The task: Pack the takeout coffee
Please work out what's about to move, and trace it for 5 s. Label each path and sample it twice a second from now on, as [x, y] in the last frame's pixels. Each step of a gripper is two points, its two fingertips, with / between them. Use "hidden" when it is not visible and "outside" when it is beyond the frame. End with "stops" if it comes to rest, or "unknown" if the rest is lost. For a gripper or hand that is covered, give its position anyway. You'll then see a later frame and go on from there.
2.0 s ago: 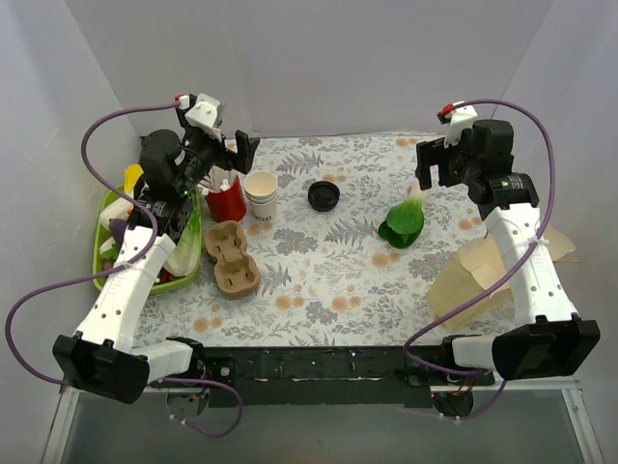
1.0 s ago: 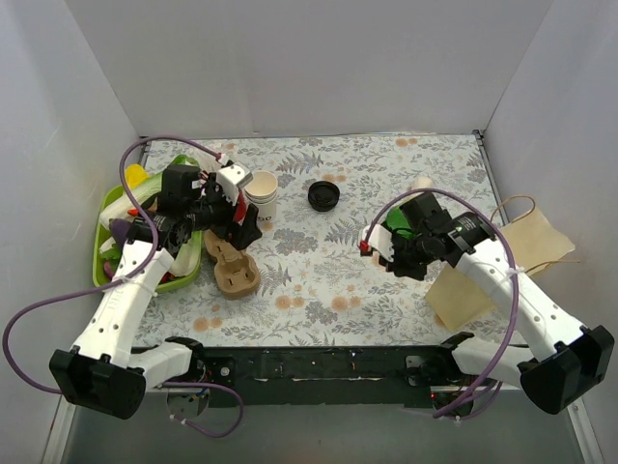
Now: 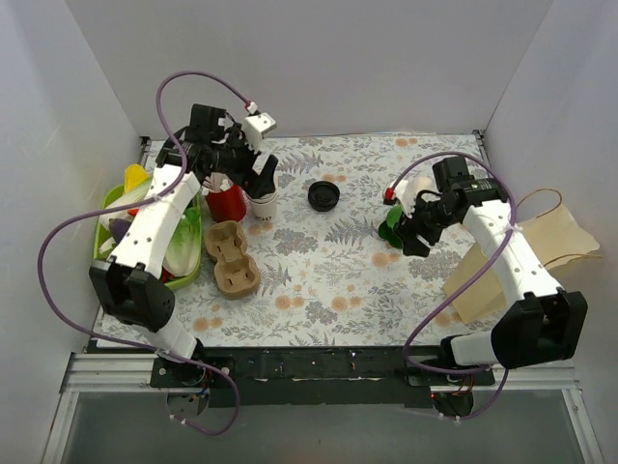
robot's left gripper: [252, 167]/[275, 189] [265, 182]/[284, 194] [267, 184]/[279, 191] [271, 189]/[277, 193] [273, 189]/[276, 191] [270, 186]/[271, 187] [263, 192]/[264, 193] [262, 177]/[263, 178] [261, 178]/[263, 179] [267, 182]/[269, 183] [269, 184]/[271, 185]
robot's right gripper: [404, 253]/[412, 233] [387, 244]/[396, 226] [386, 243]/[396, 226] [386, 242]/[396, 225] [386, 242]/[396, 225] [386, 242]/[396, 225] [379, 226]/[391, 212] [329, 185]/[343, 178] [291, 182]/[301, 185] [277, 175]/[285, 178] [275, 178]/[282, 182]

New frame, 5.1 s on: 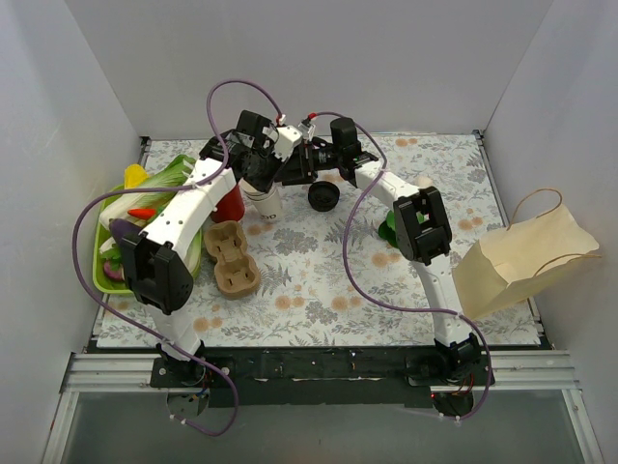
black paper cup: [259, 189] [256, 191] [254, 190] [253, 180] [285, 212] [312, 245] [319, 255] [325, 264] stops
stack of white paper cups: [265, 201] [261, 210] [258, 213] stops
robot's left gripper: [270, 185]/[271, 187] [269, 185]/[271, 186] [267, 182]/[268, 183] [264, 166]/[266, 167] [286, 174]/[287, 175] [324, 255]/[324, 257] [333, 270]/[333, 272] [333, 263]/[337, 278] [302, 174]/[324, 202] [256, 175]/[286, 191] [257, 178]/[287, 193]
robot's right gripper: [274, 179]/[282, 183] [272, 180]/[281, 183] [269, 190]/[279, 192] [277, 182]/[285, 184] [313, 138]/[326, 132] [373, 139]/[394, 134] [372, 146]/[394, 140] [372, 155]/[394, 149] [365, 161]/[381, 147] [330, 199]/[334, 185] [326, 200]/[330, 187]

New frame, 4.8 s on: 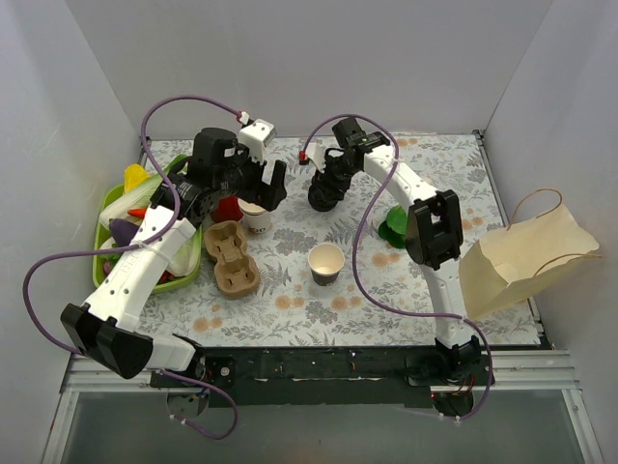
robot's right gripper: [327, 201]/[330, 187] [320, 200]/[325, 188] [315, 201]/[321, 191] [316, 205]/[321, 196] stops

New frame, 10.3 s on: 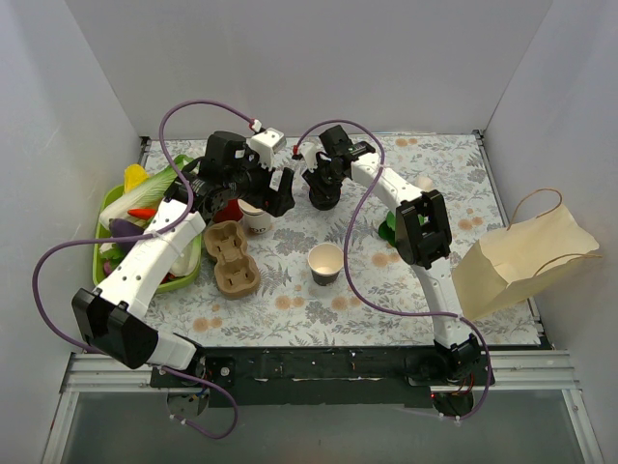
black cup lid: [324, 193] [325, 193] [326, 192] [328, 191] [329, 190] [334, 190] [338, 191] [350, 179] [358, 171] stops
stack of black lids: [324, 196] [325, 196] [326, 195] [327, 194] [328, 194] [334, 194] stops
robot's left gripper: [267, 187]/[294, 203] [268, 188]/[295, 203] [268, 189]/[296, 204] [269, 189]/[296, 204] [269, 193]/[295, 209] [266, 198]/[291, 216] [264, 198]/[289, 216] [263, 200]/[288, 219] [264, 201]/[289, 219] [283, 191]/[304, 210] [322, 167]/[340, 182]
robot's right gripper: [317, 201]/[321, 197] [318, 201]/[322, 196] [319, 200]/[322, 196] [322, 193]/[322, 193] [326, 189]/[326, 189] [335, 191]/[335, 191] [327, 202]/[339, 187] [334, 181]/[342, 163] [371, 171]/[378, 159] [369, 175]/[376, 163] [390, 165]/[400, 152]

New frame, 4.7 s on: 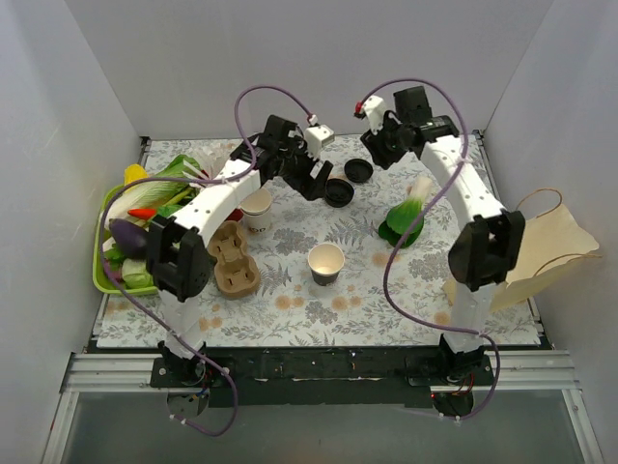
black cup lid: [358, 171] [358, 171] [358, 171] [358, 171] [358, 171] [358, 171] [358, 171] [358, 171] [368, 172] [370, 179] [351, 218]
robot's left gripper: [306, 177]/[325, 194] [320, 166]/[340, 180] [287, 141]/[313, 166] [287, 161]/[312, 184] [286, 163]/[311, 186] [284, 166]/[310, 189] [283, 172]/[308, 194] [283, 172]/[309, 195] [284, 173]/[309, 195] [286, 175]/[310, 197] [284, 198]/[306, 221]
robot's right gripper: [375, 163]/[386, 151] [385, 189]/[392, 176] [379, 178]/[384, 168] [357, 186]/[364, 176] [338, 185]/[345, 175] [367, 173]/[375, 165] [363, 183]/[370, 175] [362, 184]/[367, 177] [362, 184]/[364, 180] [367, 179]/[367, 179] [349, 193]/[349, 193]

